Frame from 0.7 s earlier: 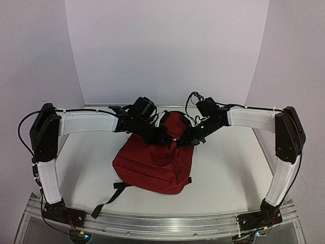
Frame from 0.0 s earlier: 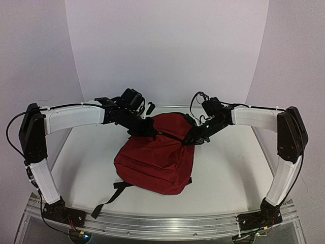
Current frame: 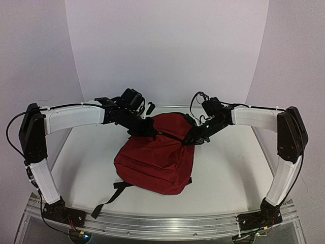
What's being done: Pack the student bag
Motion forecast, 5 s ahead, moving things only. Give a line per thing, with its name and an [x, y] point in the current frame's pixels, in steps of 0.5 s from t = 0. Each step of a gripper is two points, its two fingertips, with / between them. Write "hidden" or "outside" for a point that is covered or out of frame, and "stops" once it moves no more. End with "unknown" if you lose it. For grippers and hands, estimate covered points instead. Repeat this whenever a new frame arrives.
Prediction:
red backpack: [156, 155] [159, 154] [162, 152] [167, 146] [167, 146] [167, 146] [168, 146] [170, 147] [172, 148] [170, 149] [167, 151]
left gripper: [157, 133]/[156, 134] [147, 133]/[146, 134] [141, 134]/[140, 136] [160, 145]/[158, 147] [141, 120]/[134, 122] [135, 118]/[130, 120] [141, 125]/[135, 127] [146, 133]/[139, 135] [151, 140]/[143, 142] [152, 154]/[141, 157] [151, 168]/[138, 171]
right gripper: [182, 143]/[183, 144] [185, 142]/[187, 143] [187, 138]/[188, 140] [181, 117]/[188, 119] [193, 128]/[206, 131] [190, 146]/[202, 149] [191, 147]/[203, 150] [194, 143]/[207, 148] [197, 140]/[210, 145] [198, 140]/[210, 146] [200, 141]/[211, 146]

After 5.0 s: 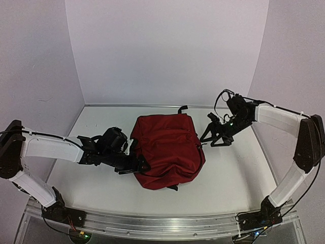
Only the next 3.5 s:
left gripper: [151, 168]/[138, 171] [144, 168]/[135, 171] [137, 168]/[132, 171] [134, 169]/[132, 171] [136, 164]/[134, 166] [137, 162]/[135, 164] [129, 147]/[122, 150] [118, 123]/[105, 128]
right gripper: [200, 141]/[211, 146] [197, 152]/[206, 156] [194, 163]/[202, 166] [189, 170]/[196, 173] [192, 166]/[196, 167] [198, 163]/[200, 164] [203, 145]/[209, 146] [206, 118]/[218, 120]

